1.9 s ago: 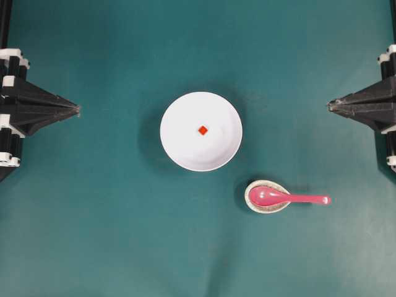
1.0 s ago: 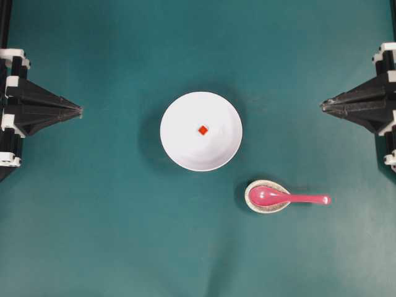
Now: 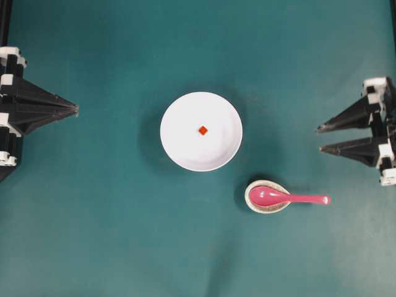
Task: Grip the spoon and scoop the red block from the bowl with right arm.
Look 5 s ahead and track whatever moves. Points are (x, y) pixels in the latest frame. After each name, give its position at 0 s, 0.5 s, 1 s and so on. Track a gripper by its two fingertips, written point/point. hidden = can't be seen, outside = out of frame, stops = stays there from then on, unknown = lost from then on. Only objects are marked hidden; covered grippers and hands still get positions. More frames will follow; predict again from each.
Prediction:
pink soup spoon: (286, 197) (286, 197) (286, 197) (286, 197) (286, 197) (285, 197) (285, 197) (285, 197) (284, 187) (283, 169) (274, 146)
right gripper: (316, 130)/(320, 149) (311, 162)/(315, 178) (310, 175)/(314, 191) (310, 187)/(312, 203) (311, 189)/(312, 204) (311, 188)/(313, 203) (310, 189)/(311, 203) (311, 189)/(311, 202) (312, 180)/(312, 192) (313, 163)/(313, 176) (308, 138)/(308, 151)

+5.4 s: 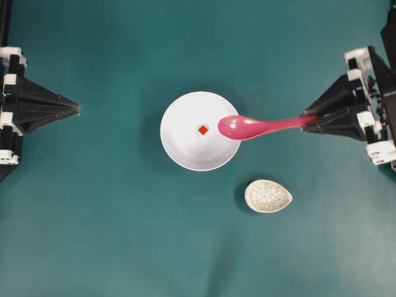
pink soup spoon: (265, 126) (252, 124) (241, 123) (234, 128) (230, 127) (227, 129) (225, 130) (218, 129) (212, 128) (206, 127) (196, 129)
small red block: (203, 130) (203, 130) (203, 130) (203, 130) (203, 130) (203, 130) (200, 130) (195, 131) (189, 131) (183, 131) (175, 130)
right gripper: (302, 115)/(302, 129) (291, 112)/(290, 125) (279, 112)/(277, 123) (262, 115)/(260, 125) (251, 117)/(251, 125) (247, 120)/(246, 128) (244, 122)/(243, 130) (237, 120)/(237, 129) (232, 119)/(232, 127) (227, 118)/(226, 126) (218, 119)/(217, 127)

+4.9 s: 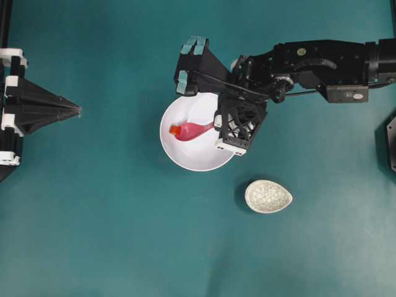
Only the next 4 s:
pink soup spoon: (196, 129) (195, 129) (194, 127) (194, 123) (198, 116) (205, 113) (213, 110) (219, 107) (222, 105)
small red block: (175, 130) (176, 130) (174, 127) (173, 122) (176, 115) (182, 111) (190, 107) (195, 104) (197, 103)
right gripper: (218, 119)/(217, 127) (217, 119)/(216, 127) (217, 117)/(216, 125) (220, 113)/(219, 122) (228, 108)/(226, 119) (238, 105)/(235, 116) (247, 101)/(245, 114) (255, 99)/(252, 112) (258, 97)/(256, 110)

